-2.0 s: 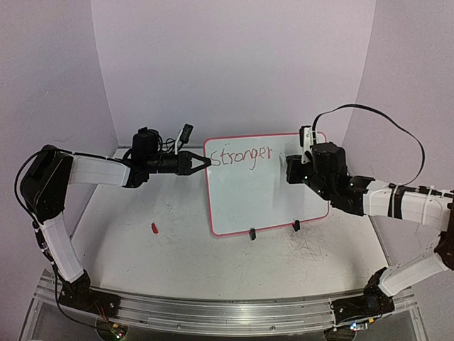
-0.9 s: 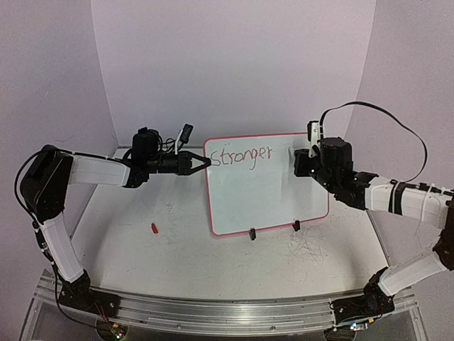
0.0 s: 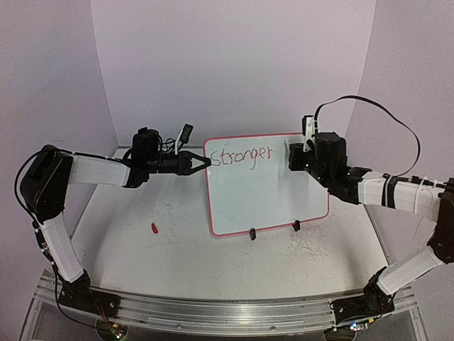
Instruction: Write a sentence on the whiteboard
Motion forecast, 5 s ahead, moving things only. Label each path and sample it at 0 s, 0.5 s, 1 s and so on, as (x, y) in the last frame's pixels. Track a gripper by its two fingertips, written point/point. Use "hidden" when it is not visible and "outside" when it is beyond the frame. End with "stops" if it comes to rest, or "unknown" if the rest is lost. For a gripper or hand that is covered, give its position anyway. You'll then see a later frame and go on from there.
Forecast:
red-ink marker with white barrel: (291, 148) (292, 154) (292, 157) (291, 155) (289, 153) (294, 152) (300, 149) (297, 148) (298, 150) (300, 159) (301, 161)
right gripper: (289, 148)/(292, 145) (290, 154)/(293, 151) (290, 158)/(293, 154) (289, 156)/(291, 152) (288, 154)/(291, 151) (292, 153)/(295, 149) (298, 149)/(300, 146) (296, 149)/(299, 145) (296, 150)/(299, 147) (299, 159)/(301, 156) (299, 161)/(302, 157)

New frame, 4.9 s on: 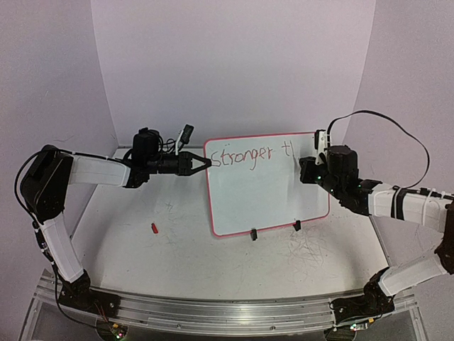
red-ink marker with white barrel: (301, 162) (301, 156) (302, 157) (303, 159) (306, 158) (308, 155) (305, 153) (307, 158) (306, 152) (308, 157) (312, 152)
right gripper: (299, 162)/(302, 158) (299, 156)/(302, 153) (300, 157)/(302, 153) (301, 159)/(304, 156) (304, 158)/(306, 155) (306, 155)/(309, 152) (303, 154)/(306, 151) (305, 158)/(308, 155) (304, 152)/(307, 149) (305, 157)/(308, 154) (311, 153)/(313, 149)

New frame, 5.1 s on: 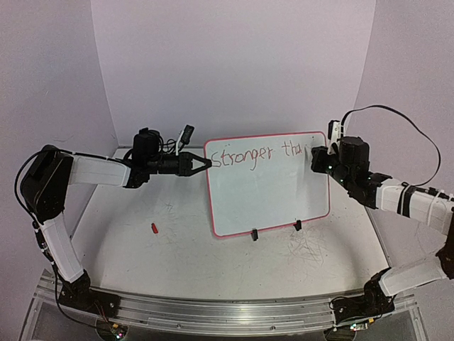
red-ink marker with white barrel: (313, 151) (310, 150) (310, 150) (311, 159) (310, 156) (311, 152) (315, 155) (323, 149) (298, 163) (270, 178) (264, 177)
right gripper: (311, 152)/(314, 148) (309, 151)/(312, 147) (308, 151)/(311, 147) (309, 159)/(311, 156) (308, 156)/(311, 152) (309, 152)/(312, 149) (313, 156)/(316, 152) (320, 151)/(323, 146) (295, 164)/(298, 160) (267, 180)/(269, 175) (261, 178)/(263, 174)

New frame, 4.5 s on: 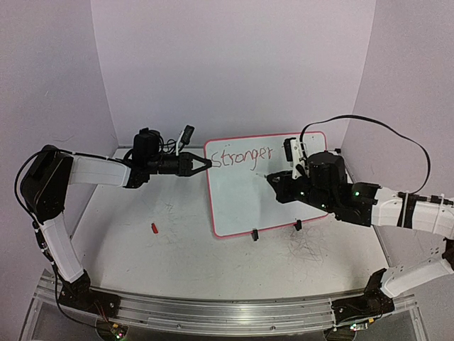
red-ink marker with white barrel: (270, 178) (264, 177) (258, 175) (253, 174) (235, 182) (225, 185) (226, 188) (225, 191) (224, 193) (222, 196) (223, 200)
right gripper: (267, 180)/(270, 175) (261, 178)/(264, 174) (255, 177)/(257, 172) (250, 175)/(252, 171) (232, 183)/(234, 179) (221, 187)/(223, 182) (222, 189)/(225, 185) (222, 192)/(225, 187) (221, 195)/(223, 190) (219, 197)/(221, 193) (219, 200)/(221, 195)

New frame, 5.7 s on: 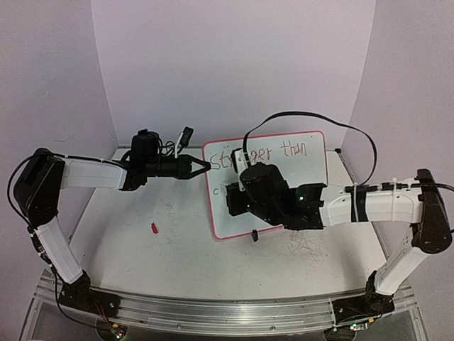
red-ink marker with white barrel: (229, 189) (230, 189) (229, 189) (229, 187) (228, 188) (227, 188) (227, 191) (227, 199) (227, 197) (228, 193) (231, 196)
right gripper: (226, 190)/(228, 185) (227, 190)/(230, 185) (227, 190)/(229, 186) (226, 188)/(229, 184) (225, 189)/(228, 185) (224, 189)/(227, 184) (224, 191)/(227, 187) (223, 199)/(226, 195) (223, 197)/(226, 193) (225, 194)/(228, 189) (228, 196)/(231, 192)

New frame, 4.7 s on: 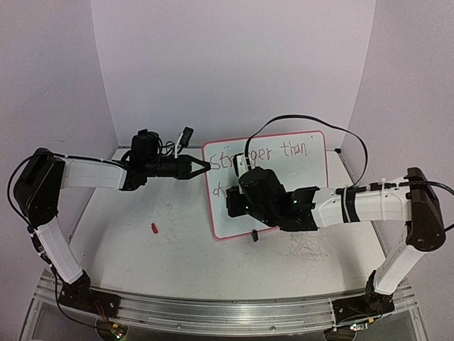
red-ink marker with white barrel: (229, 193) (233, 195) (236, 188) (237, 191) (236, 193) (234, 194) (235, 197) (236, 192) (237, 192) (239, 194) (240, 188)
right gripper: (226, 193)/(228, 189) (229, 195)/(232, 191) (233, 189)/(236, 184) (234, 192)/(237, 188) (232, 193)/(235, 189) (231, 194)/(234, 190) (232, 198)/(235, 193) (233, 193)/(236, 188) (233, 193)/(236, 189) (236, 195)/(239, 190) (238, 188)/(240, 184)

